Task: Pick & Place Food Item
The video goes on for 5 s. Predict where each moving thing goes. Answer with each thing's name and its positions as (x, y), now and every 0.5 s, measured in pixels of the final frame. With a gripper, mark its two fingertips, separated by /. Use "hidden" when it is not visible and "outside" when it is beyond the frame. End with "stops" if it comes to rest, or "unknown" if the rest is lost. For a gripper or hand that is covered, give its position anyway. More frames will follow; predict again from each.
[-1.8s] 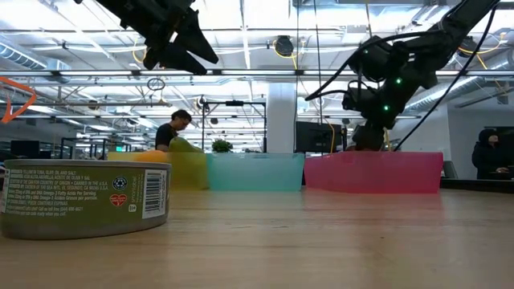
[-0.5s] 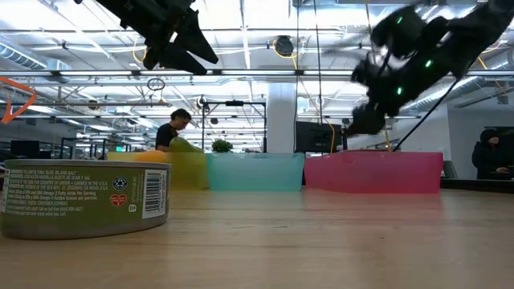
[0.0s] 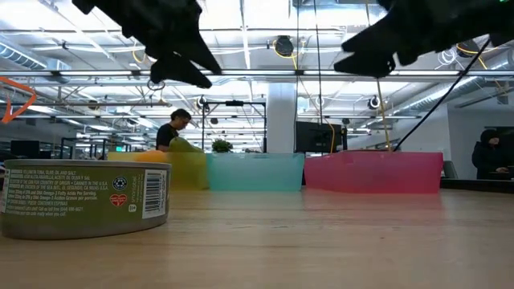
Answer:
green tuna can: (85, 199) (85, 199) (180, 192) (213, 187) (213, 187) (196, 172) (188, 164) (194, 165) (220, 165) (258, 165) (281, 165)
robot's left gripper: (211, 86)/(219, 72) (141, 123)/(100, 79) (172, 177)/(153, 159) (251, 115)/(259, 98) (183, 161)/(195, 160) (157, 177)/(171, 181) (135, 182)/(149, 189) (152, 177)/(160, 186) (186, 163)/(190, 173) (224, 154)/(227, 159) (252, 137)/(257, 136)
robot's right gripper: (338, 57)/(331, 76) (356, 39)/(338, 62) (354, 32)/(336, 57) (356, 39)/(338, 62) (356, 41)/(339, 66) (356, 38)/(338, 64) (356, 38)/(338, 63) (355, 42)/(338, 67) (355, 46)/(337, 70) (353, 60)/(336, 80) (315, 133)/(310, 138)

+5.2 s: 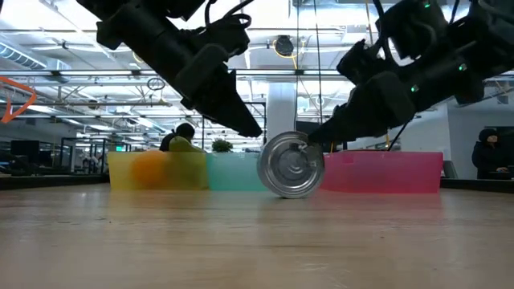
green tuna can: (291, 165) (305, 164) (315, 137) (321, 106) (333, 129) (345, 152) (345, 152) (346, 152) (348, 153) stops
robot's right gripper: (306, 146)/(303, 149) (305, 169)/(298, 168) (312, 125)/(307, 130) (328, 98)/(334, 101) (349, 139)/(356, 143) (341, 139)/(348, 144) (338, 147)/(350, 152) (338, 141)/(350, 145) (356, 143)/(370, 143) (354, 140)/(365, 140) (350, 139)/(355, 140)

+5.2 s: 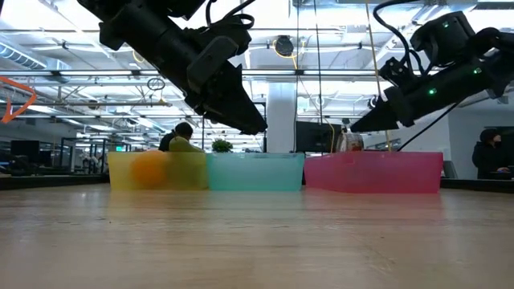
green tuna can: (350, 153) (350, 153) (350, 153) (349, 152) (346, 150) (340, 145) (346, 145) (348, 147) (349, 150) (356, 151) (371, 153)
robot's right gripper: (348, 135)/(354, 136) (350, 136)/(360, 139) (344, 143)/(358, 146) (341, 149)/(359, 154) (343, 147)/(351, 151) (340, 138)/(347, 145) (350, 136)/(356, 145) (346, 137)/(360, 153) (337, 147)/(352, 151) (344, 135)/(359, 129) (359, 142)/(376, 134)

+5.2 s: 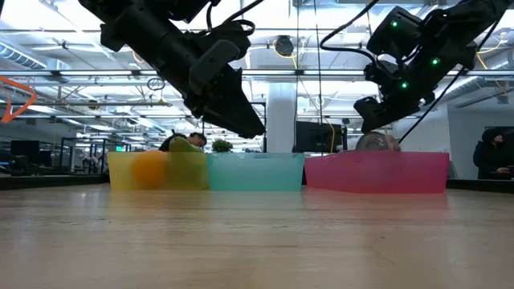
green tuna can: (377, 153) (400, 153) (389, 153) (392, 152) (380, 147) (383, 149) (388, 151) (386, 157) (384, 163) stops
robot's left gripper: (255, 135)/(263, 131) (254, 136)/(263, 132) (254, 136)/(263, 132) (254, 136)/(262, 132) (253, 137)/(262, 133) (253, 137)/(262, 133) (253, 137)/(262, 133) (254, 137)/(262, 133) (254, 137)/(262, 132) (236, 123)/(242, 117) (124, 64)/(122, 38)
robot's right gripper: (364, 139)/(381, 132) (384, 142)/(401, 134) (371, 156)/(389, 155) (379, 168)/(399, 168) (374, 166)/(382, 170) (376, 168)/(385, 173) (364, 150)/(385, 165) (390, 142)/(413, 143) (393, 150)/(417, 149) (380, 144)/(399, 147) (377, 111)/(389, 124)

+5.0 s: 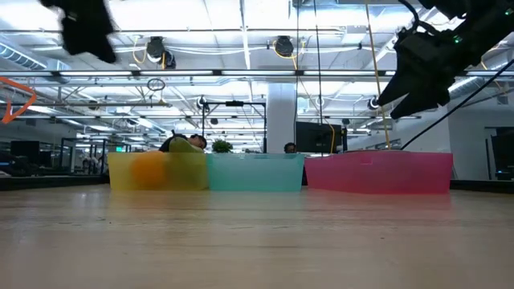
orange water bottle: hidden hidden hidden hidden hidden hidden hidden (9, 98) (54, 107) (85, 109) (83, 109)
green water bottle: hidden hidden hidden hidden hidden hidden hidden hidden (0, 104) (6, 108) (10, 111)
robot's left gripper: (124, 64)/(122, 38) (95, 48)/(93, 23) outside outside outside outside outside outside outside (81, 139)/(87, 138) (108, 89)/(114, 87)
robot's right gripper: (377, 111)/(389, 124) (375, 106)/(386, 120) (376, 109)/(387, 123) (379, 116)/(390, 129) (368, 100)/(378, 118) (369, 28)/(348, 68) (370, 24)/(349, 66) stops

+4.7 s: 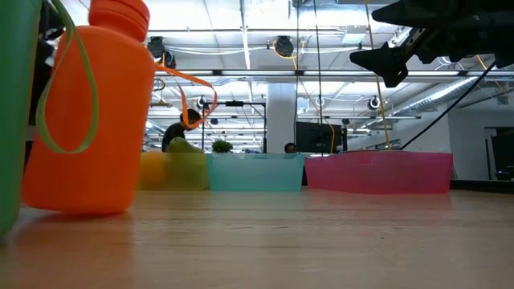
orange water bottle: (94, 108) (76, 110) (76, 110) (76, 110) (78, 110) (93, 110) (107, 109) (104, 106) (95, 108) (204, 58) (233, 79)
robot's left gripper: (99, 128)/(108, 129) (100, 75)/(101, 68) (67, 42)/(51, 12) (70, 70)/(57, 26) (54, 67)/outside (89, 20)/outside (121, 62)/(97, 26) (139, 32)/outside (135, 32)/(117, 5) outside (226, 41)/(234, 35)

